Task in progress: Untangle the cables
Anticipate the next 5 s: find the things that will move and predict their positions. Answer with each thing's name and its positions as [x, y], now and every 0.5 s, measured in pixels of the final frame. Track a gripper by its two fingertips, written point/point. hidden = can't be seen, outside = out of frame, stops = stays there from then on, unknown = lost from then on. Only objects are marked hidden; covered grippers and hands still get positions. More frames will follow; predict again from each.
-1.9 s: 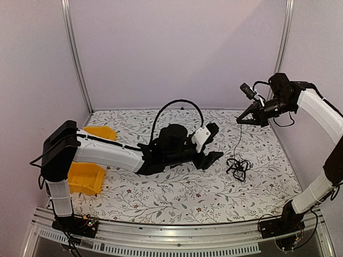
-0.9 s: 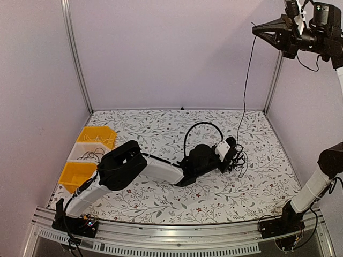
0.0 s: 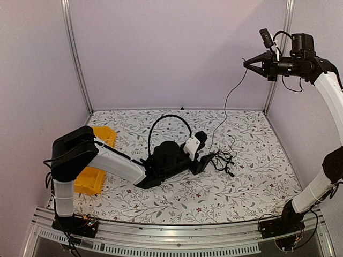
thin black cable: [225, 119] [228, 115] [236, 107] [242, 92] [246, 85] [250, 84] [249, 123] [236, 115] [244, 117] [244, 120] [244, 122]
thin black cable: [223, 158] [224, 158] [224, 158] [226, 154] [221, 156] [216, 159] stops
robot's left gripper: [204, 145]/[214, 155] [213, 132]/[226, 140] [215, 140]/[221, 143] [226, 140]/[227, 141] [209, 154]/[210, 154] [203, 155]/[207, 156] [191, 142]/[201, 148] [219, 132]/[228, 143] [229, 137]/[231, 140] [220, 108]/[225, 115] [223, 130]/[231, 145]
robot's right gripper: [244, 65]/[244, 64] [241, 60]/[241, 59] [249, 41]/[249, 40] [268, 8]/[268, 8] outside outside [255, 56]/[256, 56] [260, 47]/[260, 47] [261, 48]/[261, 48] [261, 58]/[261, 58] [261, 58]/[262, 58]

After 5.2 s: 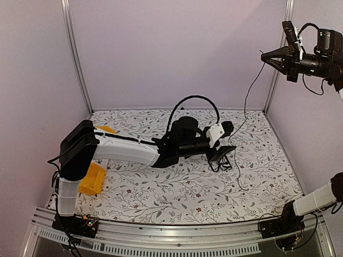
thin black cable: [243, 123] [233, 121] [190, 118] [133, 131] [102, 141] [69, 154] [66, 154] [67, 168] [70, 173] [72, 178] [75, 179]
robot's left gripper: [229, 134]/[235, 147] [233, 134]/[233, 134] [182, 70]/[182, 71] [131, 87]/[132, 88] [93, 101]/[93, 101] [56, 112]/[57, 112] [55, 112]/[56, 112] [56, 121]/[57, 121] [63, 141]/[63, 141] [76, 152]/[76, 152] [84, 171]/[84, 171]
robot's right gripper: [262, 58]/[262, 57] [263, 57]/[263, 57] [249, 101]/[249, 100] [203, 133]/[203, 127] [197, 142]/[197, 135] [199, 147]/[198, 140] [199, 147]/[198, 140] [199, 148]/[199, 142] [199, 150]/[199, 143] [198, 155]/[198, 149] [198, 154]/[197, 149]

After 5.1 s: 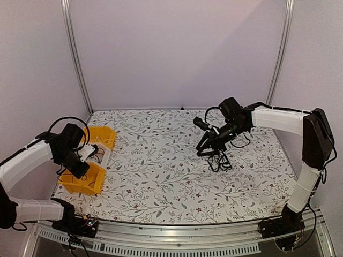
thin black cable: [216, 159] [216, 159] [216, 159] [216, 159] [216, 159] [216, 159] [216, 159] [216, 156] [216, 145] [222, 123] [232, 97]
thick black cable: [220, 162] [220, 162] [220, 162] [220, 162] [220, 162] [220, 162] [220, 162] [218, 162] [213, 163] [217, 165] [213, 163]
robot's left gripper: [84, 173]/[85, 173] [87, 172]/[90, 176] [88, 157]/[95, 164] [97, 168]/[102, 175] [115, 160]/[119, 167] [171, 146]/[178, 152] [185, 142]/[192, 147] [188, 140]/[196, 146] [205, 128]/[216, 137] [223, 144]/[225, 146] [215, 158]/[218, 161]
robot's right gripper: [198, 155]/[198, 149] [198, 155]/[198, 150] [199, 156]/[198, 151] [199, 157]/[198, 152] [203, 155]/[203, 149] [217, 151]/[219, 147] [211, 155]/[213, 152] [212, 154]/[212, 154] [213, 124]/[213, 124] [219, 95]/[219, 95] [238, 64]/[238, 63]

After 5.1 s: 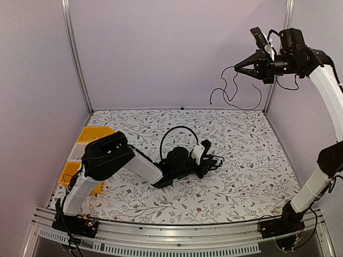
thin black cable: [234, 93] [223, 118] [220, 144] [214, 153] [214, 154] [213, 155] [212, 156] [210, 157] [185, 149] [141, 134] [110, 134]
robot's left gripper: [213, 158]/[216, 161] [191, 127]/[199, 133] [176, 117]/[187, 127] [193, 121]/[199, 135] [204, 132]/[206, 141] [205, 136]/[208, 143] [197, 133]/[201, 143] [202, 138]/[203, 139] [176, 124]/[177, 124] [111, 107]/[112, 108] [101, 115]/[102, 116]
robot's right gripper: [236, 69]/[236, 68] [235, 97]/[235, 97] [226, 117]/[226, 117] [216, 127]/[216, 127] [213, 130]/[213, 129] [213, 131]/[213, 131] [211, 134]/[211, 133] [210, 133]/[210, 133] [221, 141]/[220, 134] [221, 151]/[222, 144] [209, 165]/[209, 157]

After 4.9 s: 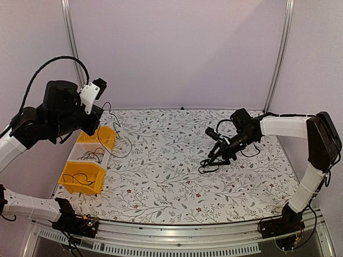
thin black cable: [113, 134] [95, 138] [87, 144] [74, 150] [63, 157] [74, 167] [82, 173] [84, 172] [87, 170] [89, 169] [91, 170]
robot's left gripper: [101, 111]/[102, 111] [84, 111]/[84, 112] [72, 122]/[72, 122] [56, 121]/[57, 121] [42, 131]/[43, 131] [54, 151]/[54, 152] [65, 165]/[65, 165] [72, 164]/[73, 164] [87, 155]/[87, 156] [93, 159]/[93, 159] [96, 163]/[96, 164]
robot's right gripper: [210, 164]/[210, 156] [210, 165]/[210, 158] [210, 168]/[210, 160] [210, 170]/[211, 162] [210, 172]/[211, 165] [210, 172]/[211, 165] [210, 174]/[211, 167] [210, 175]/[211, 168] [211, 176]/[211, 169] stops

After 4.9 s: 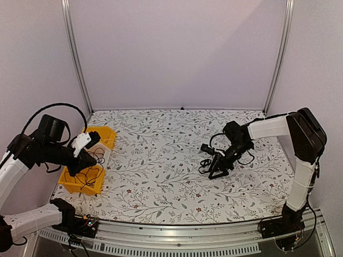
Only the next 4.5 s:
thin black cable: [91, 170] [92, 169] [100, 164] [93, 168] [81, 164] [77, 156] [77, 146] [78, 149] [78, 164] [81, 175]
robot's left gripper: [96, 163]/[96, 163] [96, 166]/[96, 166] [88, 146]/[88, 146] [80, 150]/[80, 150] [66, 142]/[67, 142] [60, 133]/[61, 134] [62, 116]/[62, 117] [61, 125]/[61, 125] [58, 141]/[58, 141] [63, 159]/[63, 159]

